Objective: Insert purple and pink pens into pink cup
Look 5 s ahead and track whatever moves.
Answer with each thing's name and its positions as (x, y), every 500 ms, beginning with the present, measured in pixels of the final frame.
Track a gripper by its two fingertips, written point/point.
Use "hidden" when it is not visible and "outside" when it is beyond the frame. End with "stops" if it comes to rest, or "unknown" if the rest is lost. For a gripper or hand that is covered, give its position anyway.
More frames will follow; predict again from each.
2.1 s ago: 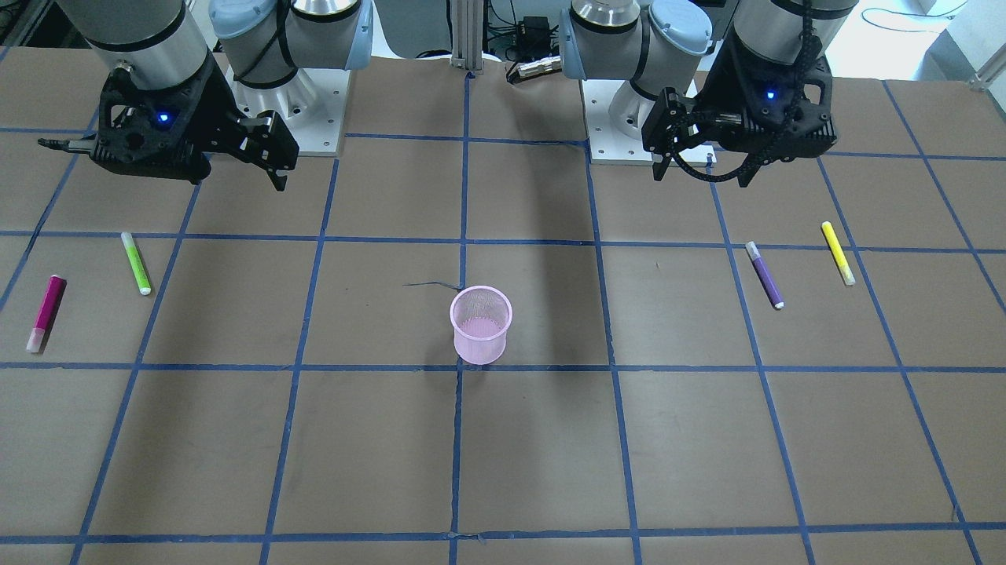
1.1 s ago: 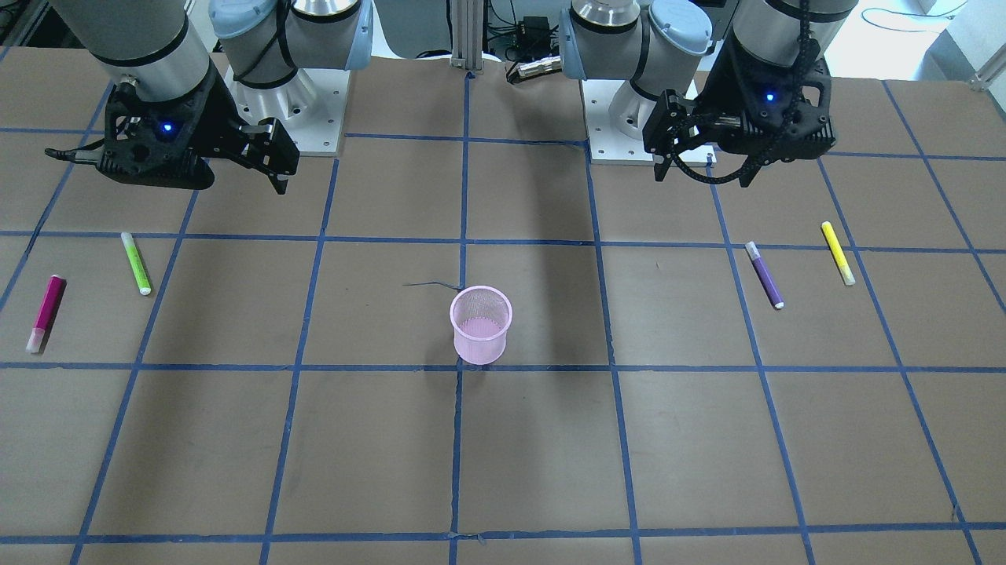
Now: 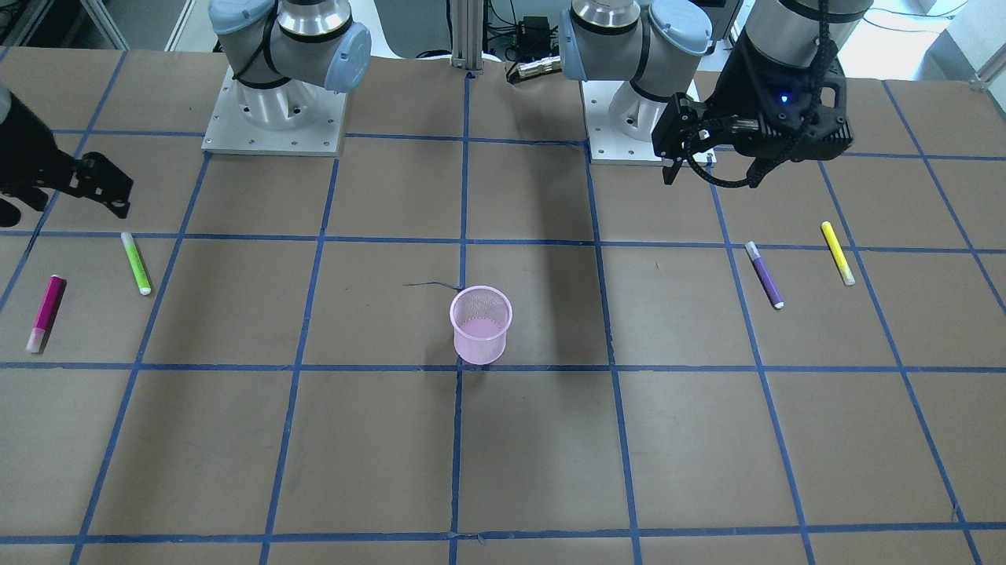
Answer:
pink pen: (46, 314) (46, 314) (46, 314) (46, 314) (46, 314) (46, 314) (35, 312) (26, 308) (117, 309) (221, 304) (325, 299)
robot's left gripper: (744, 185)/(668, 182) (755, 200)/(688, 206) (780, 235)/(727, 250) (816, 286)/(767, 299) (821, 298)/(775, 310) (816, 297)/(773, 309) (810, 297)/(768, 309) (798, 291)/(758, 302) (789, 294)/(765, 301) (785, 298)/(769, 302) (785, 303)/(777, 305)
robot's right gripper: (122, 211)/(46, 203) (29, 230)/outside (38, 265)/outside (63, 283)/(9, 281) (74, 291)/(27, 286) (75, 293)/(37, 288) (59, 290)/(49, 289) (20, 273)/(8, 272) (155, 281)/(142, 284) (269, 279)/(257, 285) (342, 272)/(334, 279)

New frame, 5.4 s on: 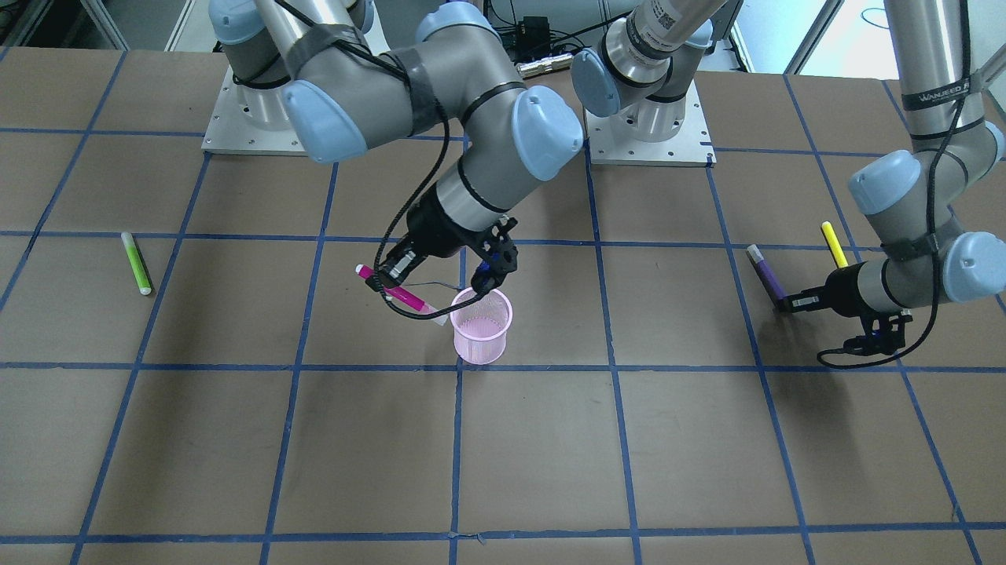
pink pen: (401, 295) (421, 292) (441, 289) (460, 290) (475, 303) (485, 312) stops
purple pen: (767, 276) (779, 268) (791, 259) (798, 250) (790, 240) (758, 238) (677, 249) (596, 260) (532, 273) (509, 290) (485, 306)
robot's left gripper: (790, 306)/(782, 307) (817, 302)/(809, 303) (824, 294)/(815, 295) (824, 284)/(813, 284) (811, 272)/(799, 272) (816, 242)/(803, 242) (723, 250)/(709, 248) (585, 263)/(570, 260) (521, 307)/(506, 304) (491, 331)/(478, 328) (482, 333)/(469, 329)
robot's right gripper: (400, 280)/(395, 288) (428, 271)/(425, 279) (428, 267)/(427, 275) (432, 274)/(431, 282) (440, 264)/(434, 292) (408, 260)/(386, 299) (291, 241)/(222, 269) (230, 231)/(142, 236) (261, 215)/(178, 214) (266, 185)/(188, 178) (269, 180)/(191, 172)

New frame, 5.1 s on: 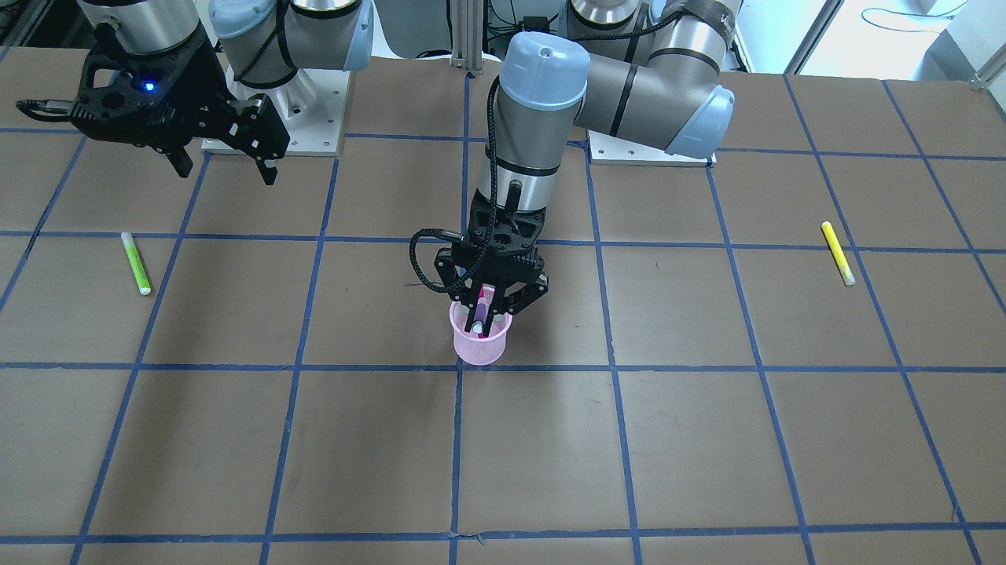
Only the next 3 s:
purple pen: (481, 309) (485, 309) (483, 317) (480, 325) stops
robot's left gripper: (483, 333)/(469, 329) (488, 330)/(475, 327) (489, 332)/(475, 328) (512, 334)/(459, 321) (572, 314)/(499, 294) (692, 243)/(615, 229) (742, 215)/(664, 207)

